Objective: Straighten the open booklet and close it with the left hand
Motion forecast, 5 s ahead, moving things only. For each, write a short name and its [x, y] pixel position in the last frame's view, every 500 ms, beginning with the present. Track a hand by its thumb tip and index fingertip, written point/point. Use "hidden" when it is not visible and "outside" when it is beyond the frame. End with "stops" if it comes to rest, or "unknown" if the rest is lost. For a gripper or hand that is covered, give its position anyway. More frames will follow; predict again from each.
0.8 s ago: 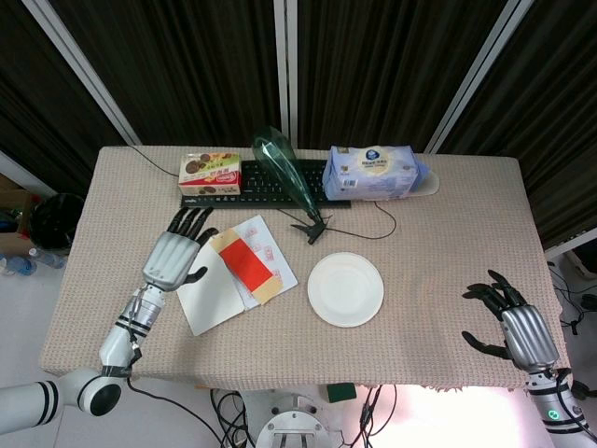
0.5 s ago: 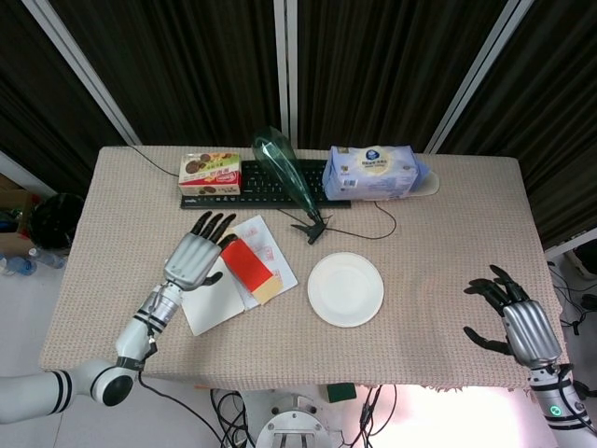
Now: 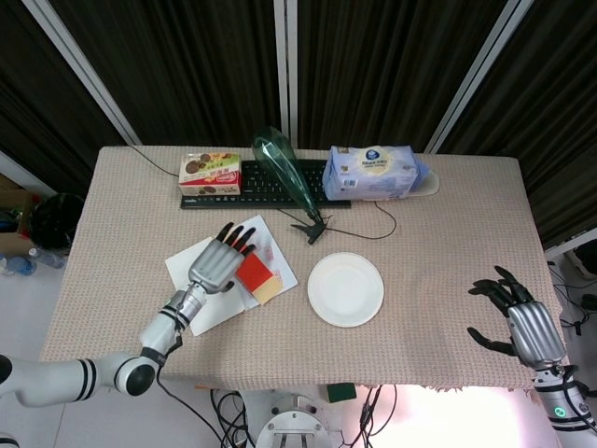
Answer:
left robot hand: [233, 283]/[255, 246] [237, 285]/[258, 246] [241, 279]/[262, 241] [239, 271]/[260, 234] [251, 257]/[264, 240] [260, 257]/[269, 245] [257, 263]/[264, 250] [248, 268]/[256, 258] [234, 257]/[241, 249] [216, 239]/[222, 230] [210, 241]/[214, 232]
right robot hand: [468, 329]/[468, 292] [471, 330]/[472, 294] [474, 331]/[476, 295] stops

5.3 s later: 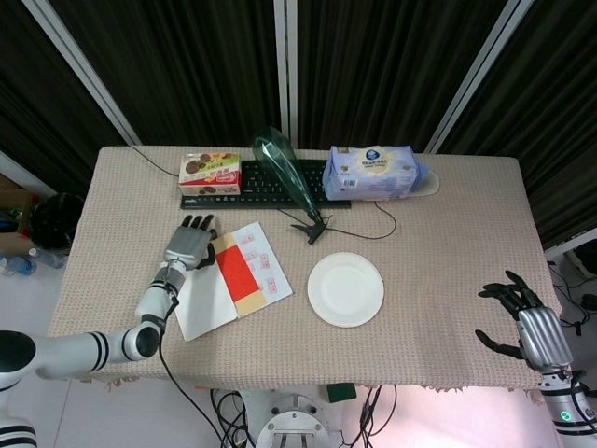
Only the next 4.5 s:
booklet with yellow cover: [224, 279] [226, 281] [226, 281] [226, 281] [224, 278] [218, 270] [219, 265] [230, 261] [237, 264] [237, 264]
red and tan bookmark: [238, 274] [240, 276] [240, 276] [240, 276] [238, 274] [231, 268] [226, 265] [226, 263] hidden hidden
left robot hand: [211, 245]/[215, 235] [215, 252]/[219, 234] [234, 295]/[237, 250] [248, 334]/[260, 283] [233, 328]/[244, 279] [203, 314]/[218, 266] [190, 303]/[209, 251] [199, 292]/[219, 236] [247, 285]/[271, 239] [204, 273]/[214, 218]

